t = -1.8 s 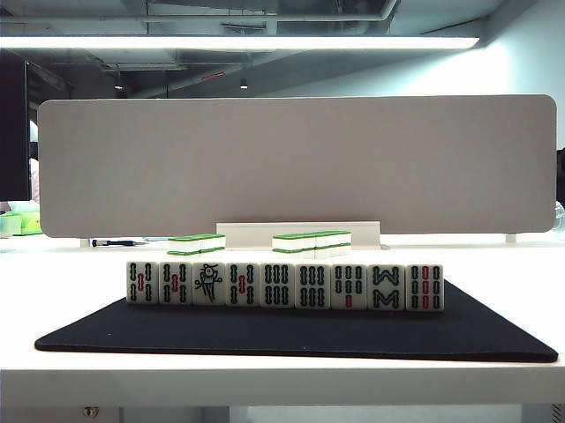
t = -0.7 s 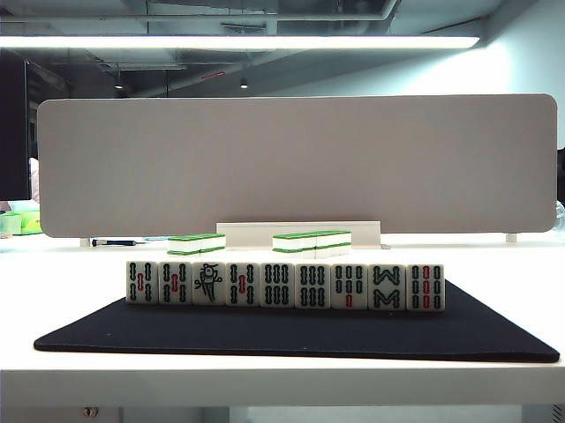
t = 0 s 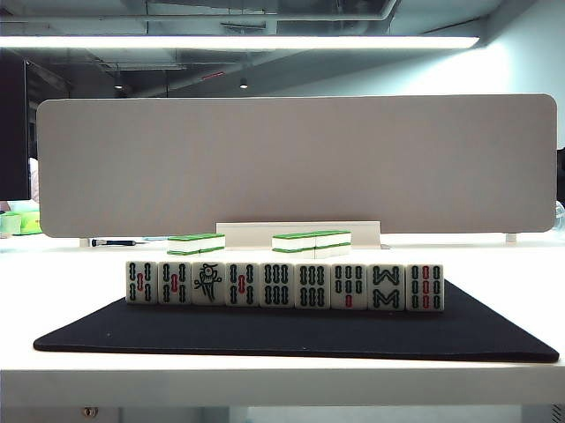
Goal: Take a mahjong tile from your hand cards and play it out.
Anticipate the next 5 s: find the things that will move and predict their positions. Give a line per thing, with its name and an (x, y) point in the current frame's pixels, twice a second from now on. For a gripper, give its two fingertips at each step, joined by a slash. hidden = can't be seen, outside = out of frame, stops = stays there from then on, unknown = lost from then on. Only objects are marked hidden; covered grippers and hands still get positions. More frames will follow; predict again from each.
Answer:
robot's left gripper: outside outside outside (27, 111)/(30, 108) (67, 154)/(71, 151) (84, 138)/(87, 133) (90, 137)/(92, 132) (51, 180)/(55, 178) (67, 147)/(71, 144) (126, 142)/(137, 137) (155, 173)/(166, 176)
robot's right gripper: outside outside outside outside (560, 106)/(560, 106) (514, 126)/(514, 126) (521, 136)/(521, 136) (524, 140)/(524, 140) stops

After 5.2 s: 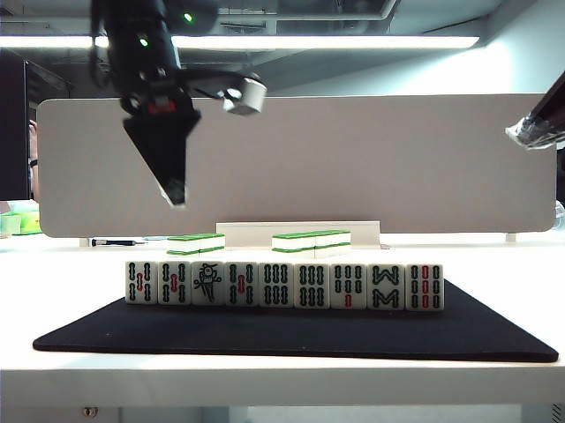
one-bamboo mahjong tile with bird design: (208, 283) (208, 283) (208, 283) (208, 283) (208, 283) (208, 283) (211, 277) (229, 241) (267, 211) (308, 184) (291, 220)
robot's left gripper: (175, 195)/(178, 201) (213, 211)/(204, 223) (217, 246)/(206, 258) (224, 251)/(216, 264) (223, 251)/(215, 264) (219, 270)/(212, 281) (212, 270)/(208, 276) (222, 250)/(220, 257) (304, 183)/(316, 181) (301, 179)/(312, 172) (284, 220)/(295, 209)

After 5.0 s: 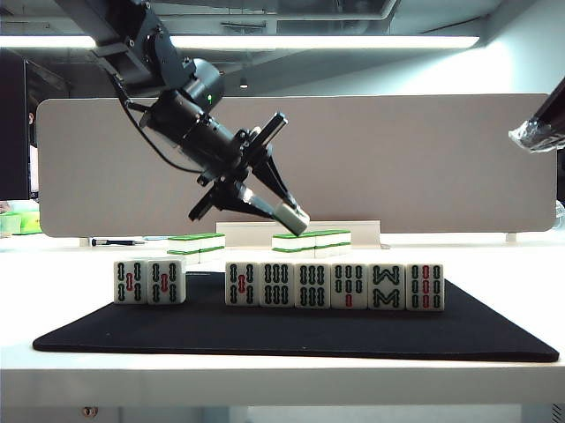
one-bamboo mahjong tile with bird design: (291, 218) (287, 247) hidden hidden hidden hidden hidden hidden hidden hidden hidden
robot's left gripper: (285, 218)/(296, 207) (282, 250)/(293, 239) (271, 258)/(284, 248) (252, 271)/(283, 251) (239, 251)/(273, 226) (220, 131)/(226, 126) (194, 54)/(195, 54) (153, 52)/(153, 52) (152, 55)/(152, 54) (152, 55)/(152, 55) (105, 7)/(105, 7)

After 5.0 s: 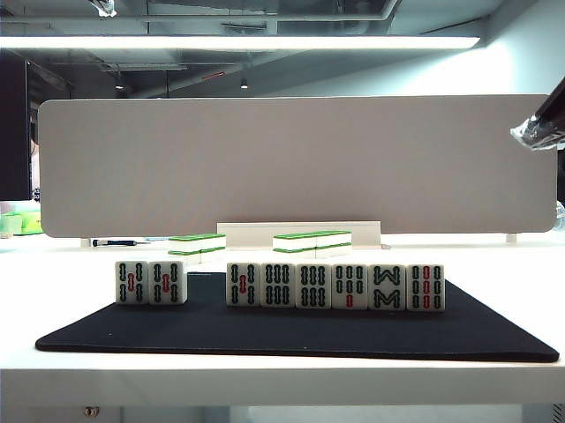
robot's left gripper: (105, 6)/(105, 6) (72, 79)/(72, 79) (0, 110)/(1, 110) outside stops
robot's right gripper: (529, 142)/(529, 142) (529, 142)/(529, 142) (529, 142)/(529, 142) (529, 142)/(529, 142) (529, 142)/(529, 142) (529, 142)/(529, 142) (529, 142)/(529, 142) (563, 135)/(563, 135) outside outside outside

